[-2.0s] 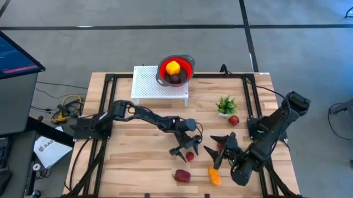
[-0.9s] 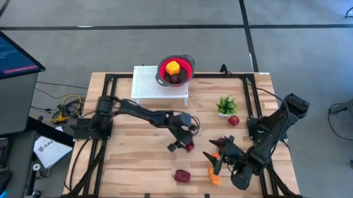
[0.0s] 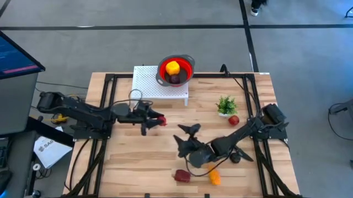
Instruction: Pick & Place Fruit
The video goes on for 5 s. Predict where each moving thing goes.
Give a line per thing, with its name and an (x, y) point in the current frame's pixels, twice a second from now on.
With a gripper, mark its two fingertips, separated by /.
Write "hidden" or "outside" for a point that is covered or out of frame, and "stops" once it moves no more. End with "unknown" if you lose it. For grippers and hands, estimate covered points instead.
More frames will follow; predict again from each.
small red fruit: (162, 120) (159, 121) (159, 121) (161, 124) (167, 127) (170, 124) (170, 122) (168, 122) (171, 123) (180, 96) (169, 70)
robot's left gripper: (164, 116)/(164, 121) (162, 116)/(161, 121) (162, 116)/(161, 121) (161, 115)/(161, 121) (162, 123)/(161, 135) (171, 119)/(173, 130) (170, 116)/(172, 124) (171, 118)/(173, 125) (172, 124)/(173, 131) (183, 85)/(187, 92) (167, 67)/(173, 71)
robot's right gripper: (173, 135)/(178, 125) (160, 133)/(164, 121) (157, 128)/(161, 116) (158, 126)/(159, 120) (169, 131)/(171, 126) (168, 123)/(170, 118) (166, 123)/(169, 118) (167, 125)/(171, 116) (188, 117)/(195, 108) (193, 127)/(200, 120) (192, 127)/(199, 120)

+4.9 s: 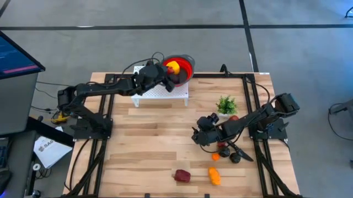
dark red bell pepper: (183, 176) (183, 176) (183, 176) (183, 176) (183, 176) (183, 176) (190, 166) (194, 161) (195, 160) stops
robot's left gripper: (169, 67)/(174, 72) (162, 66)/(168, 71) (161, 62)/(169, 68) (176, 118)/(174, 129) (176, 155)/(171, 167) (184, 168)/(177, 183) (188, 158)/(188, 173) (189, 154)/(190, 167) (194, 151)/(194, 165) (195, 151)/(194, 165) (197, 153)/(196, 165)
robot's right gripper: (192, 127)/(199, 120) (191, 127)/(198, 120) (190, 126)/(197, 119) (186, 134)/(192, 125) (190, 142)/(194, 132) (190, 148)/(194, 138) (193, 153)/(196, 141) stops

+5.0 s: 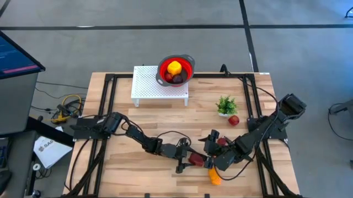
dark red bell pepper: (196, 160) (188, 151) (167, 95) (167, 75) (169, 76) (169, 77) stops
robot's left gripper: (197, 153)/(196, 165) (189, 149)/(189, 159) (162, 86)/(167, 96) (162, 70)/(167, 77) (166, 71)/(169, 80) (166, 71)/(169, 80) (164, 66)/(169, 79) (165, 82)/(169, 95) (173, 128)/(172, 141) (173, 132)/(174, 143) (174, 132)/(174, 143)
robot's right gripper: (196, 152)/(198, 141) (201, 149)/(204, 137) (194, 134)/(199, 125) (191, 123)/(197, 115) (189, 123)/(196, 115) (189, 125)/(195, 117) (189, 125)/(195, 117) (190, 133)/(195, 123) (218, 162)/(216, 150) (224, 158)/(223, 147) (224, 156)/(224, 147)

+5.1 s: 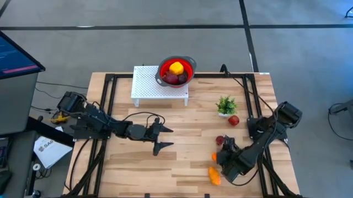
dark avocado: hidden (188, 134) (185, 94) (184, 73) (185, 72) stops
small orange: (215, 157) (206, 159) stops
robot's right gripper: (221, 157)/(221, 149) (185, 141)/(185, 131) (177, 86)/(181, 78) (178, 76)/(183, 69) (177, 77)/(183, 69) (177, 74)/(183, 65) (189, 73)/(195, 66) (186, 66)/(187, 65) (188, 85)/(188, 85) (212, 129)/(212, 129) (221, 145)/(220, 141)

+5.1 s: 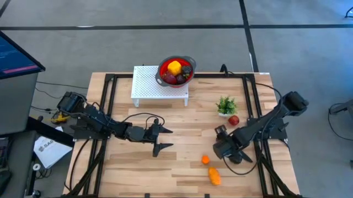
dark red pomegranate: hidden hidden hidden (190, 118) (180, 81) stops
robot's right gripper: (223, 147)/(219, 140) (223, 143)/(216, 135) (217, 142)/(214, 137) (183, 120)/(185, 113) (174, 79)/(178, 74) (173, 74)/(178, 69) (174, 74)/(179, 67) (188, 112)/(189, 103) (210, 157)/(209, 150) (205, 164)/(204, 152) (204, 160)/(204, 156)

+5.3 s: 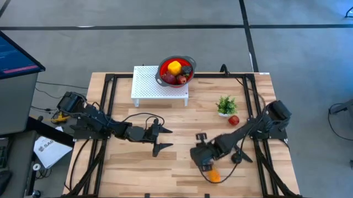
red apple: (234, 120) (234, 120) (234, 120) (234, 120) (234, 120) (234, 120) (234, 120) hidden hidden hidden (194, 145)
robot's left gripper: (173, 133)/(173, 144) (173, 133)/(173, 144) (173, 133)/(173, 144) (173, 133)/(173, 144) (173, 133)/(173, 144) (173, 133)/(173, 144) (173, 133)/(173, 144) (173, 133)/(173, 144) (173, 133)/(173, 144) (173, 134)/(173, 145) (176, 147)/(174, 162)
robot's right gripper: (196, 155)/(195, 150) (174, 89)/(176, 84) (173, 75)/(175, 71) (173, 75)/(177, 68) (187, 101)/(188, 92) (222, 132)/(223, 127) (235, 133)/(239, 127) (228, 122)/(237, 116) (226, 124)/(233, 117) (202, 139)/(204, 132) (188, 152)/(187, 141)

